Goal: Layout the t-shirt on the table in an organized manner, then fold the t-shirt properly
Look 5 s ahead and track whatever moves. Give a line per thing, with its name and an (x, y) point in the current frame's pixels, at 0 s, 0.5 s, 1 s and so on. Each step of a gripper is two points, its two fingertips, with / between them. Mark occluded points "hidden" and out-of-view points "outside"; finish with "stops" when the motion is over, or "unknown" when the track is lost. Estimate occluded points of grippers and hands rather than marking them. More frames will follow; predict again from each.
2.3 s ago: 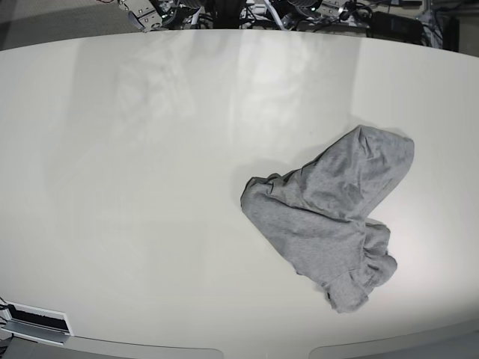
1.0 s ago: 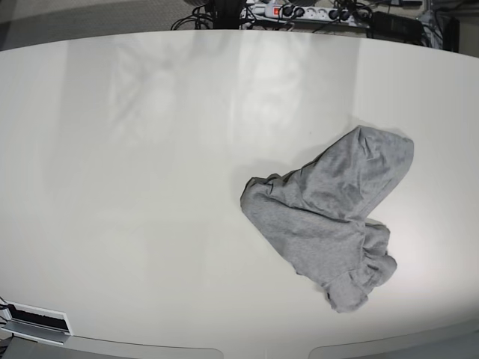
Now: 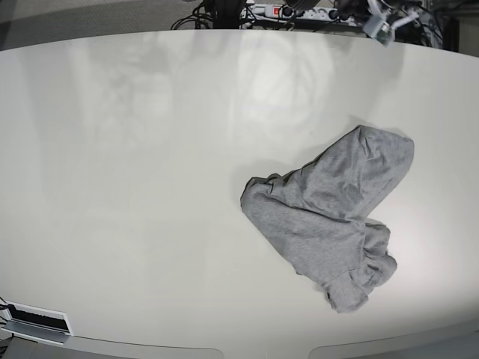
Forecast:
grey t-shirt: (335, 213) (335, 213) (335, 213) (335, 213) (335, 213) (335, 213) (335, 213) (321, 217) (272, 206) (260, 203) (259, 203)
robot's left gripper: (351, 6)/(350, 6) (357, 89)/(357, 89) (371, 146)/(371, 145) (385, 173)/(385, 173) stops
robot's right gripper: outside (155, 69)/(154, 70) (202, 133)/(201, 134) (255, 178)/(255, 179) (340, 199)/(324, 221) (306, 202)/(294, 217) (285, 213)/(284, 215) (292, 258)/(290, 259) (191, 242)/(188, 243) (259, 223)/(233, 242) (279, 210)/(256, 230)

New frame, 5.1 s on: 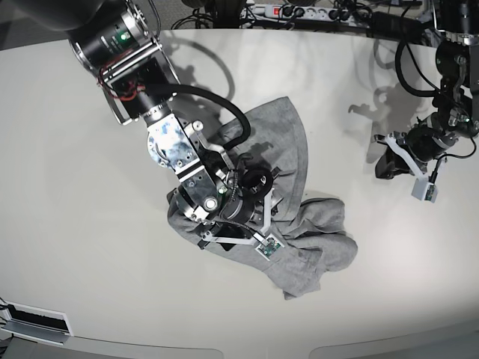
grey t-shirt: (259, 203) (259, 203) (258, 203) (257, 214) (251, 220) (240, 216) (229, 211) (225, 209) (245, 206) (283, 200) (299, 198)
robot's right gripper: (273, 212)/(251, 231) (258, 221)/(257, 222) (266, 229)/(251, 242) (252, 262)/(250, 263) (174, 279)/(172, 281) (124, 268)/(121, 269) (105, 201)/(94, 204) (146, 246)/(145, 246) (169, 185)/(168, 186) (312, 179)/(311, 180) (269, 271)/(244, 281)

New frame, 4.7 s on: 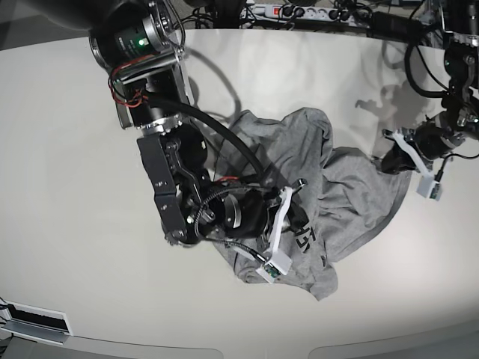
grey t-shirt: (299, 198) (299, 198) (299, 198) (301, 197) (298, 196) (265, 190) (251, 179) stops
robot's left gripper: (390, 165)/(390, 165) (389, 165)/(388, 165) (388, 163)/(388, 163) (387, 164)/(387, 163) (388, 163)/(388, 163) (389, 164)/(388, 164) (387, 165)/(386, 165) (425, 174)/(410, 161) (409, 170)/(401, 151) (400, 178)/(400, 177) (400, 179)/(399, 178)
robot's right gripper: (308, 215)/(308, 216) (252, 259)/(226, 268) (231, 224)/(208, 231) (240, 207)/(238, 208) (249, 226)/(246, 228) (134, 177)/(131, 178) (125, 119)/(122, 120) (113, 127)/(87, 141) (137, 108)/(112, 124) (150, 97)/(127, 116) (160, 98)/(139, 119)

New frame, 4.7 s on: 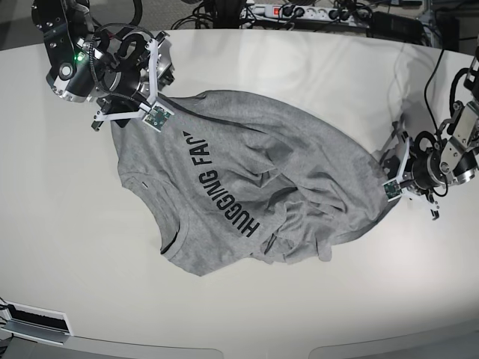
grey t-shirt: (247, 180) (247, 180) (239, 186) (232, 184) (233, 152) (230, 132) (221, 128) (213, 124) (216, 113) (244, 205) (247, 215)
robot's left gripper: (398, 179)/(397, 178) (401, 178)/(400, 177) (395, 173)/(394, 172) (422, 210)/(422, 209) (454, 181)/(454, 179) (452, 100)/(452, 98) (448, 54)/(449, 52) (462, 133)/(462, 132) (448, 90)/(448, 89) outside outside
robot's right gripper: (173, 84)/(154, 107) (161, 92)/(141, 112) (137, 113)/(134, 115) (73, 162)/(69, 164) (33, 106)/(30, 108) (49, 20)/(46, 23) (30, 10)/(27, 13) (33, 104)/(30, 107) (68, 66)/(66, 69) (35, 193)/(8, 209) (70, 173)/(35, 200)

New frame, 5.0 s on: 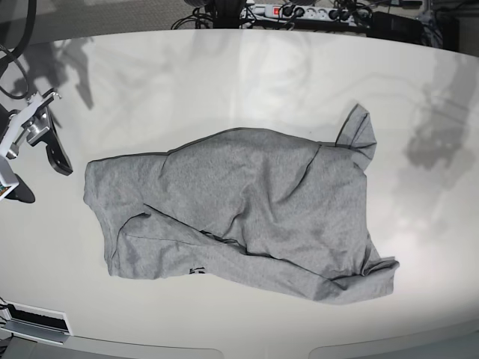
robot's left gripper: outside (395, 187)/(384, 147) (366, 165)/(353, 131) (393, 146)/(382, 112) (391, 124)/(377, 91) (378, 123)/(370, 113) (420, 185)/(420, 185) (393, 162)/(393, 161) (361, 150)/(361, 149) (356, 165)/(349, 139) (354, 171)/(353, 169)
robot's right gripper: (70, 173)/(35, 200) (112, 155)/(88, 177) (104, 166)/(81, 179) (111, 162)/(90, 177) (125, 163)/(104, 177) (125, 163)/(104, 177) (119, 171)/(118, 172) (130, 159)/(110, 176) (140, 156)/(124, 174) (138, 164)/(121, 182) (127, 181)/(125, 183)

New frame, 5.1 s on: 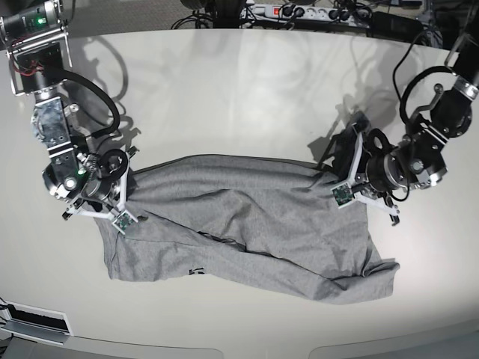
grey t-shirt: (251, 223) (253, 204) (258, 190) (256, 188) (255, 188) (254, 188) (253, 188) (257, 192) (251, 178) (251, 173) (251, 172)
robot's left gripper: (356, 183)/(355, 181) (379, 169)/(379, 166) (384, 175)/(384, 173) (416, 212)/(403, 190) (406, 199)/(394, 176) (404, 200)/(393, 177) (402, 201)/(390, 178) (402, 199)/(391, 176) (414, 168)/(407, 143) (396, 148)/(390, 121) (377, 137)/(374, 110)
robot's right gripper: (119, 190)/(117, 192) (112, 177)/(110, 179) (117, 181)/(115, 184) (112, 210)/(92, 228) (197, 124)/(181, 147) (213, 117)/(191, 139) (196, 140)/(190, 144) (176, 164)/(174, 168) (118, 120)/(116, 124) (121, 122)/(119, 125) (125, 123)/(123, 127)

